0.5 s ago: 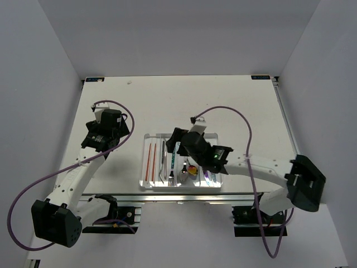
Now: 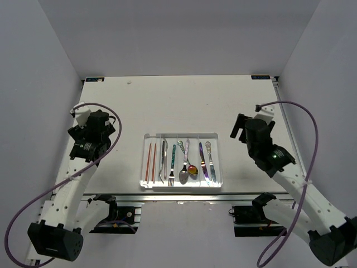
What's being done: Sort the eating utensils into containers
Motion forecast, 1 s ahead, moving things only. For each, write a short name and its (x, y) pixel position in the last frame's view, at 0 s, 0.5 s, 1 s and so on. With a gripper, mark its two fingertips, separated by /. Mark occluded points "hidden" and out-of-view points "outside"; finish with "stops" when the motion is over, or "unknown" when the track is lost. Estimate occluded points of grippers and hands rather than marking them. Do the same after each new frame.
robot's right gripper: (236, 126)/(255, 130) (248, 137)/(268, 142) (249, 137)/(269, 142)

